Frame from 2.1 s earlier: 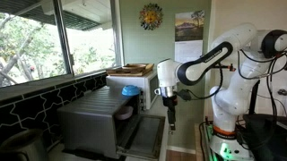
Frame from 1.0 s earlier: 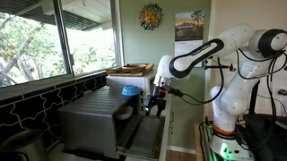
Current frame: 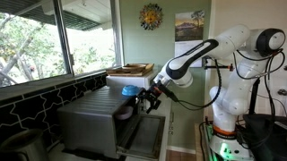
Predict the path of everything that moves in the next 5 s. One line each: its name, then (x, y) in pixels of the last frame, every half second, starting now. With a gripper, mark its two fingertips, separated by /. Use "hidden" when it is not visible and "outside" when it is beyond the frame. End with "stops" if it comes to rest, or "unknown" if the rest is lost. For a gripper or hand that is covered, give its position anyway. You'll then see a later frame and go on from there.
purple bowl: (123, 113) (123, 113) (123, 113) (123, 113) (124, 112) (124, 111) (124, 114) (128, 114) (130, 111) (132, 108) (135, 111)
gripper: (147, 113)/(136, 106) (145, 115)/(134, 105) (141, 114)/(131, 104) (139, 118)/(129, 107) (133, 116)/(127, 109) (129, 115)/(128, 114) (131, 118)/(130, 117) (135, 119)/(134, 118) (138, 118)/(138, 118) (135, 107)/(135, 107) (135, 105)/(135, 105)

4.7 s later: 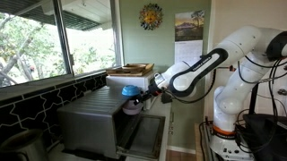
purple bowl: (133, 107) (137, 113) (148, 114) (150, 114) (149, 115) (148, 117) (146, 119) (144, 122) (142, 121) (140, 117) (137, 114)
gripper: (135, 104)/(135, 104) (139, 108)/(139, 109) (150, 110)/(150, 111) (150, 110)/(150, 111) (149, 110)/(148, 110) (149, 115)/(148, 115) (150, 120)/(149, 120) (151, 126)/(150, 125) (150, 127)/(149, 127) (147, 127)/(146, 126) (146, 123)/(145, 122)

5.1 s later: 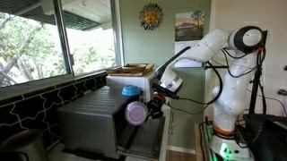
purple bowl: (136, 113) (134, 115) (130, 114) (128, 113) (126, 114) (125, 114) (123, 114) (122, 114) (122, 115) (122, 117) (122, 118)
gripper: (146, 122)/(144, 121) (142, 123)/(141, 123) (138, 117)/(137, 117) (133, 115)/(133, 115) (131, 115)/(131, 115) (133, 114)/(127, 115) (134, 118)/(125, 118) (136, 118)/(125, 117) (142, 124)/(129, 122) (147, 127)/(134, 126) (150, 127)/(136, 126)

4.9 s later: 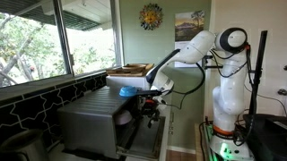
gripper: (149, 128)/(135, 126) (155, 121)/(140, 120) (162, 112)/(148, 110) (162, 104)/(149, 98) (152, 100)/(143, 90) (149, 98)/(141, 87) (146, 97)/(139, 85) (141, 97)/(135, 84) (134, 96)/(131, 86) (134, 96)/(131, 88) (131, 88)/(130, 85)

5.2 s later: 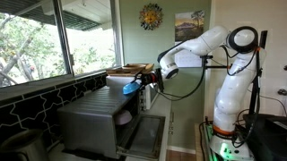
purple bowl: (122, 118) (122, 118) (122, 118) (122, 118) (122, 118) (122, 118) (122, 118) (122, 118) (122, 118) (119, 119) (116, 120)
blue bowl: (132, 88) (138, 86) (150, 88) (151, 90) (149, 96) (147, 102) (144, 106) (138, 106) (136, 105) (133, 108) (131, 110)
gripper: (131, 84)/(131, 83) (135, 81)/(135, 81) (149, 81)/(149, 81) (150, 82)/(150, 82) (146, 90)/(146, 90) (145, 95)/(145, 95) (144, 99)/(144, 99) (138, 99)/(138, 99) (135, 97)/(135, 97) (132, 101)/(132, 100) (129, 108)/(130, 100)

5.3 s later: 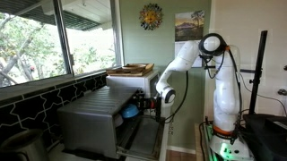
blue bowl: (130, 111) (129, 112) (130, 111) (132, 110) (136, 102) (136, 105) (136, 106) (136, 106) (137, 104) stops
gripper: (130, 111)/(130, 100) (131, 112)/(130, 100) (133, 112)/(131, 100) (135, 110)/(132, 98) (132, 99)/(130, 87) (132, 99)/(130, 87) (132, 99)/(131, 92) (135, 99)/(135, 98) (140, 92)/(140, 92) (141, 94)/(141, 93) (141, 96)/(141, 95)

